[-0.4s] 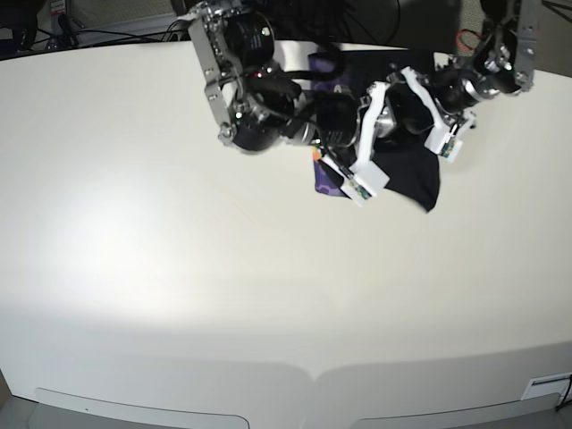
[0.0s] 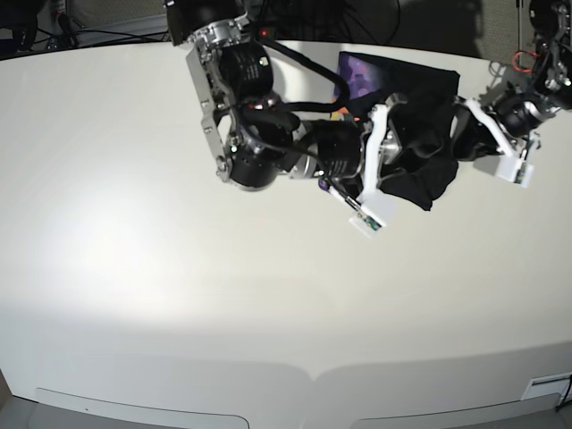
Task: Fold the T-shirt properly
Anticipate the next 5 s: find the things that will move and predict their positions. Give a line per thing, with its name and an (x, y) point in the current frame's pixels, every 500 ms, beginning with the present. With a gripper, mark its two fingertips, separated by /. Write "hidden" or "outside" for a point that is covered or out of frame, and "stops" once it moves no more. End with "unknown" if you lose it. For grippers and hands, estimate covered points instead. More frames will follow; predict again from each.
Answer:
black T-shirt with sun print: (391, 128) (392, 129) (393, 129) (393, 130) (393, 130) (395, 130) (403, 133) (406, 136) (406, 137) (411, 140) (414, 142)
robot's left gripper: (446, 151)/(445, 151) (494, 164)/(487, 162) (447, 159)/(442, 155) (398, 126)/(398, 125) (340, 106)/(340, 106) (393, 147)/(392, 147) (486, 222)/(485, 222) (410, 188)/(410, 188) (410, 198)/(410, 198) (449, 197)/(449, 197) (473, 197)/(473, 197)
robot's right gripper: (453, 157)/(440, 175) (413, 196)/(399, 213) (252, 229)/(236, 239) (229, 219)/(212, 228) (229, 219)/(213, 228) (229, 219)/(212, 228) (231, 218)/(215, 227) (233, 218)/(217, 227) (235, 218)/(219, 227) (236, 216)/(220, 225) (252, 216)/(240, 223)

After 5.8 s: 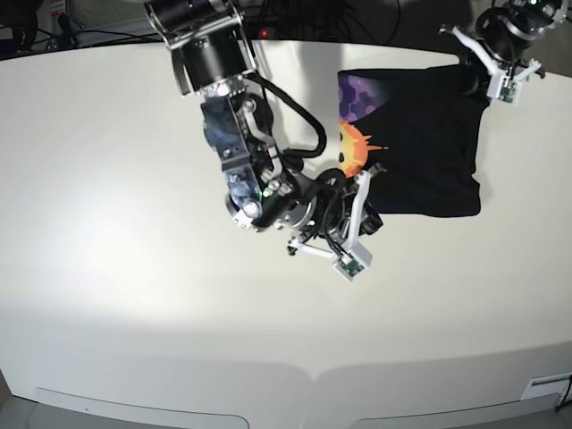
black T-shirt with sun print: (414, 142) (418, 161) (406, 179) (394, 188) (390, 189) (386, 190) (391, 189) stops
robot's left gripper: (456, 89)/(455, 89) (461, 146)/(461, 146) (457, 205)/(457, 205) (424, 234)/(424, 234) (493, 243)/(493, 243) (423, 193)/(423, 193) (435, 161)/(435, 161) (425, 174)/(425, 173) (497, 88)/(497, 88) (497, 9)/(497, 9) outside
robot's right gripper: (392, 241)/(392, 241) (372, 207)/(371, 207) (374, 173)/(373, 173) (367, 150)/(367, 151) (369, 165)/(368, 165) (359, 190)/(359, 190) (345, 177)/(345, 177) (317, 169)/(317, 169) (254, 63)/(254, 63) outside outside

